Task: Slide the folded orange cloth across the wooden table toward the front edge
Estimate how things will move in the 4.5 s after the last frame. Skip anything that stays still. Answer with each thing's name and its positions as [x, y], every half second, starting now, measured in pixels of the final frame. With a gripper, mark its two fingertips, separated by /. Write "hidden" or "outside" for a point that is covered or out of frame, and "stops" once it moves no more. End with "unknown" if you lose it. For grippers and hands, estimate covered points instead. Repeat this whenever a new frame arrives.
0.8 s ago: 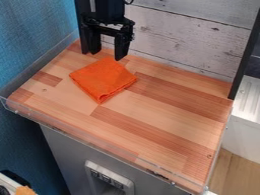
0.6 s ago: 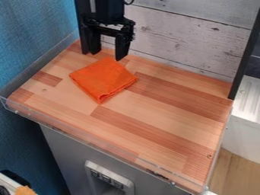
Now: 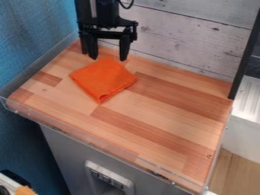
folded orange cloth: [103, 79] [103, 79] [103, 79] [103, 79] [103, 79] [106, 85] [111, 98] [112, 103] [112, 109] [112, 114]
robot gripper: [94, 59]/[123, 60] [95, 63]/[119, 62] [95, 68]/[114, 66] [96, 75]/[108, 74] [97, 83]/[101, 82] [99, 89]/[102, 89] [102, 101]/[105, 102] [98, 98]/[108, 101] [95, 94]/[112, 100] [92, 90]/[115, 98]

